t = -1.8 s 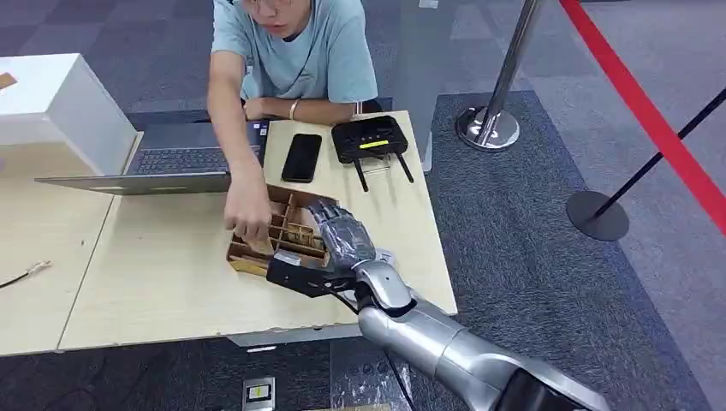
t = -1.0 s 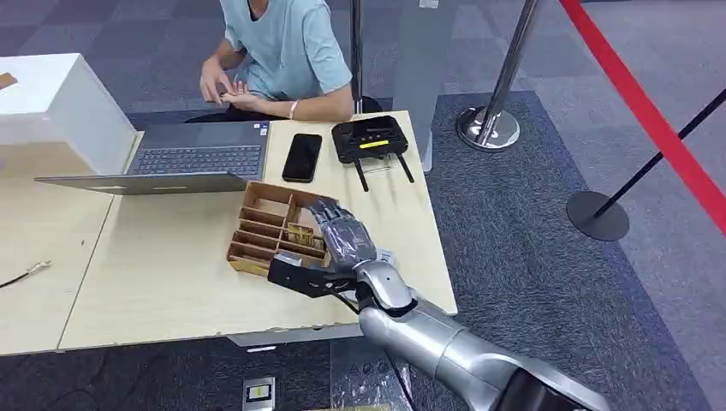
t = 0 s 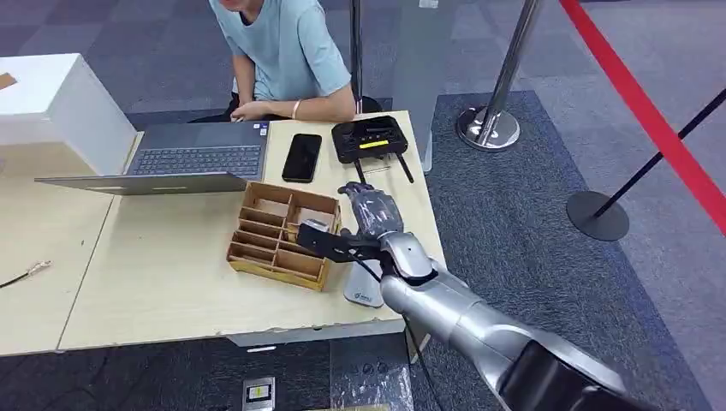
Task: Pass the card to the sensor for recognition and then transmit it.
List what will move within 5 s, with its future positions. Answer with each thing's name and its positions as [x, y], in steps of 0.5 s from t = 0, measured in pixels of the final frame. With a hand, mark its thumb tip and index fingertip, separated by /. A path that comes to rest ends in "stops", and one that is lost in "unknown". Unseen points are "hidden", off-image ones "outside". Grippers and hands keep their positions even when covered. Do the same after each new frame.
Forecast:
wooden compartment organizer: [284, 235] [284, 235] [284, 235] [284, 235] [286, 235] [296, 235] [307, 234] [312, 232] stops
gold patterned card: [301, 235] [301, 235] [301, 235] [301, 235] [301, 235] hidden hidden hidden [329, 243] [329, 243] hidden
robot hand: [341, 230]/[339, 190] [334, 230]/[328, 195] [323, 235]/[315, 205] [312, 239]/[303, 216] [305, 242]/[295, 224] [312, 243]/[309, 225] [315, 242]/[316, 224] [315, 228]/[314, 209] [327, 193]/[324, 171] [329, 194]/[326, 173] [328, 207]/[320, 183]

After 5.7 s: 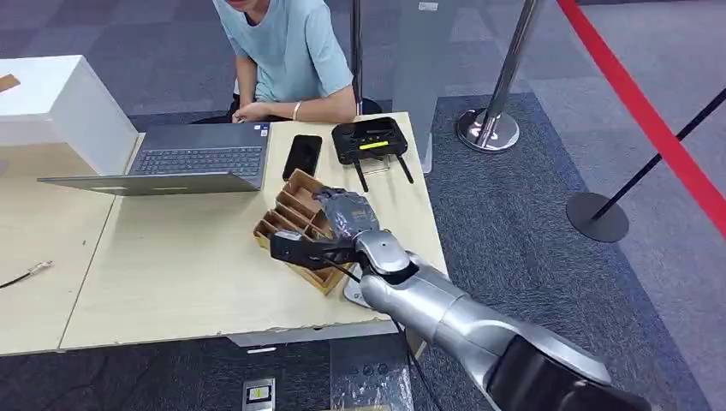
wooden compartment organizer: [312, 232] [319, 229] [326, 226] [326, 227] [330, 225] [333, 223] [331, 222] [330, 220] [327, 221] [324, 221] [321, 221]
robot hand: [327, 226]/[313, 196] [336, 228]/[327, 203] [345, 230]/[340, 210] [346, 231]/[342, 211] [350, 227]/[347, 208] [354, 211]/[351, 192] [356, 189]/[354, 170] [357, 168]/[356, 149] [360, 166]/[359, 147] [363, 165]/[362, 145] [365, 163]/[364, 143]
human hand on the left: [243, 111]/[235, 120] [250, 116]/[238, 122] [258, 120]/[242, 124] [258, 120]/[243, 124] [259, 121]/[245, 124] [260, 121]/[246, 125] [260, 121]/[246, 125] [261, 121]/[246, 125] [254, 119]/[238, 123] [246, 116]/[230, 121] [240, 114]/[223, 119]
human hand on the right: [240, 110]/[233, 120] [275, 132]/[276, 145] [310, 154]/[319, 169] [308, 161]/[317, 171] [311, 162]/[322, 171] [309, 162]/[319, 170] [299, 162]/[308, 170] [288, 162]/[297, 169] [306, 162]/[316, 169] [324, 162]/[335, 168] [338, 161]/[349, 168]

